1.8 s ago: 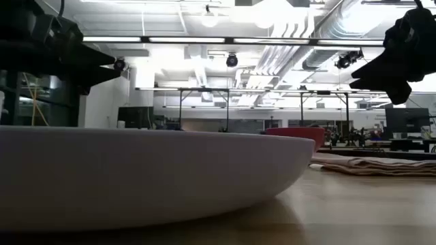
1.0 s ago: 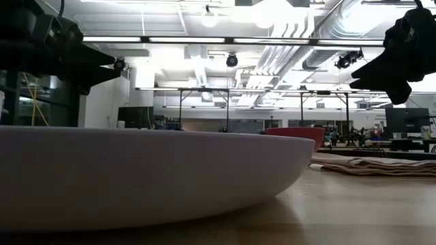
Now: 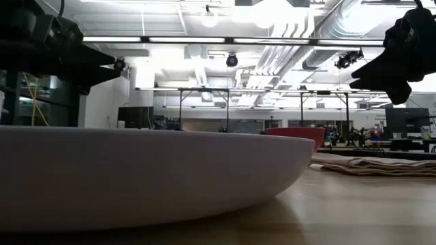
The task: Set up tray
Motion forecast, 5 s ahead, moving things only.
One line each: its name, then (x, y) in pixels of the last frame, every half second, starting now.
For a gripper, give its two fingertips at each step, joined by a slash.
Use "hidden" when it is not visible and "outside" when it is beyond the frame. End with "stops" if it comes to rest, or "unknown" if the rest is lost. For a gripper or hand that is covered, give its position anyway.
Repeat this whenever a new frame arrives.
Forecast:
robot's left gripper: (117, 70)/(111, 55) (117, 70)/(111, 53) (119, 56)/(116, 32) (119, 61)/(118, 39) (108, 30)/(106, 4) (84, 18)/outside (42, 19)/outside (0, 26)/outside outside outside outside
robot's right gripper: (352, 77)/(351, 84) (352, 77)/(351, 84) (348, 68)/(348, 76) (345, 61)/(346, 69) stops

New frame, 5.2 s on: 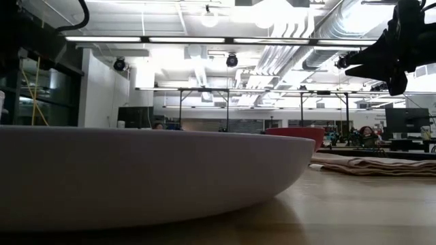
pink mug: hidden hidden hidden (0, 63) (22, 16) (72, 34) (104, 59) (111, 72) (117, 79) (117, 84) (120, 91)
robot's left gripper: outside outside outside outside outside (56, 19)/(56, 19) (87, 44)/(87, 44) (92, 57)/(92, 57) (99, 64)/(99, 64) (97, 70)/(97, 70) (100, 75)/(100, 75)

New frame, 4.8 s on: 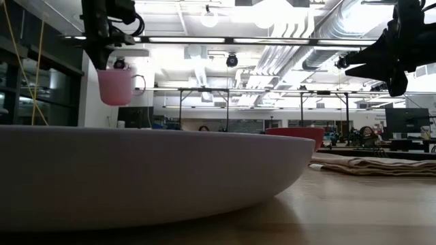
pink mug: (116, 86) (125, 98) (125, 112) (121, 118) (117, 123) (114, 127) (113, 131) (113, 133) stops
robot's left gripper: (97, 73)/(97, 73) (105, 87)/(105, 87) (106, 103)/(106, 103) (109, 104)/(109, 104) (101, 110)/(101, 110) (98, 114)/(98, 114) (97, 118)/(97, 118) (95, 121)/(96, 121) (95, 121)/(97, 122) (90, 121)/(99, 123) (89, 119)/(101, 122)

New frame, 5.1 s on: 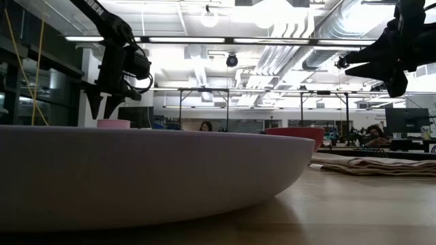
robot's left gripper: (90, 118)/(101, 120) (88, 100)/(97, 102) (92, 59)/(100, 57) (93, 35)/(96, 33) (111, 13)/(112, 11) outside outside outside outside outside (86, 19)/outside

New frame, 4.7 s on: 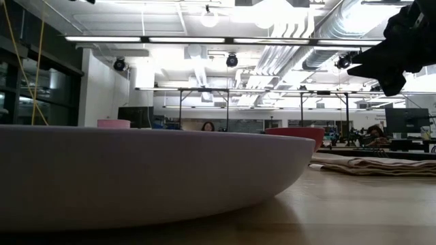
pale pink plate: (123, 174) (123, 174) (123, 174) (123, 174) (121, 169) (115, 143) (109, 117) (129, 165) (150, 166) (191, 30) (220, 0)
robot's left gripper: outside (68, 38)/(98, 22) (58, 93)/(93, 84) (48, 145)/(86, 136) (38, 158)/(78, 149) (37, 158)/(77, 150) (30, 167)/(55, 165) (54, 161)/(54, 161) (74, 124)/(74, 124) (105, 28)/(105, 28) outside

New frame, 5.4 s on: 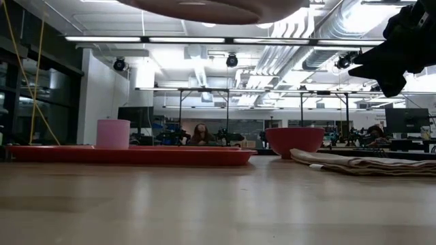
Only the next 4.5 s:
pale pink plate: (213, 1) (204, 32) (197, 57) (180, 62) (157, 57) (156, 60) (158, 70) (159, 80) (159, 85) (161, 89)
robot's left gripper: outside (152, 31)/(152, 31) (155, 46)/(155, 46) (144, 49)/(145, 49) (117, 45)/(117, 45) (118, 51)/(118, 51) (120, 68)/(120, 68) (116, 79)/(116, 79) (117, 82)/(117, 82) (115, 83)/(115, 83)

